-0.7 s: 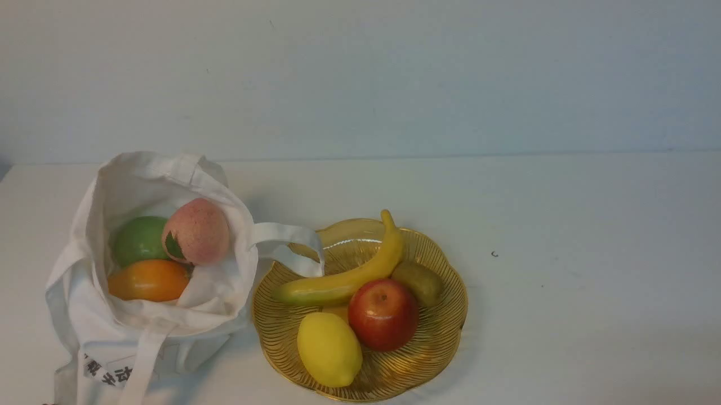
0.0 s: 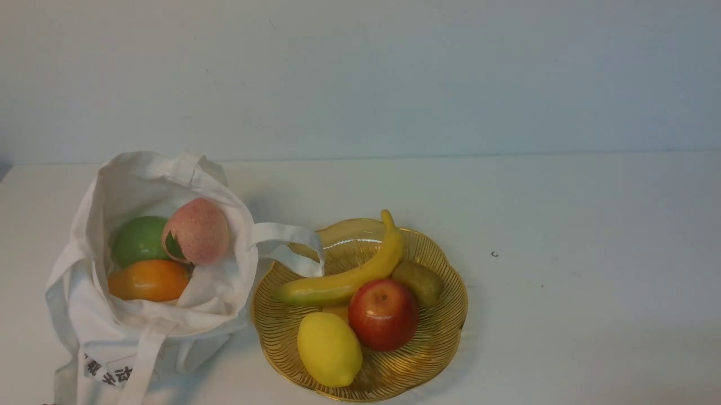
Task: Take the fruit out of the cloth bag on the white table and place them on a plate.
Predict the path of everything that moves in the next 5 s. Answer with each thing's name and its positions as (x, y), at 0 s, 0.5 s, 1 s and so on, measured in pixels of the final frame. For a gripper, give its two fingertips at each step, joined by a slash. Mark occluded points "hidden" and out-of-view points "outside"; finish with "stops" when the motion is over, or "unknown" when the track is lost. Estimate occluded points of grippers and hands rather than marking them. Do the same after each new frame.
pink peach: (197, 232) (197, 232) (197, 232) (197, 232) (197, 232) (198, 232) (201, 233) (206, 236) (231, 251) (269, 273) (415, 325)
red apple: (383, 315) (383, 315) (383, 315) (383, 315) (383, 315) (383, 315) (383, 315) (383, 315) (383, 315) (383, 315) (379, 300)
robot's left gripper: outside outside outside (107, 399)/(107, 399) (131, 348)/(131, 348) (139, 284)/(142, 284) (160, 228)/(210, 231) (188, 240)/(221, 244) (146, 209)/(181, 216) (231, 264)/(267, 271) (390, 311)/(423, 328)

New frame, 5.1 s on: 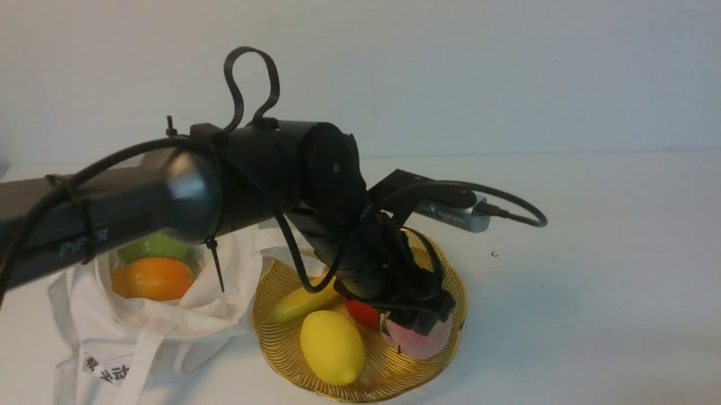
pink peach: (417, 322) (411, 338) stops
robot's left gripper: (395, 310)/(427, 326) (398, 278)/(454, 304) (311, 154)/(319, 159) (203, 348)/(203, 348) outside outside outside outside stops

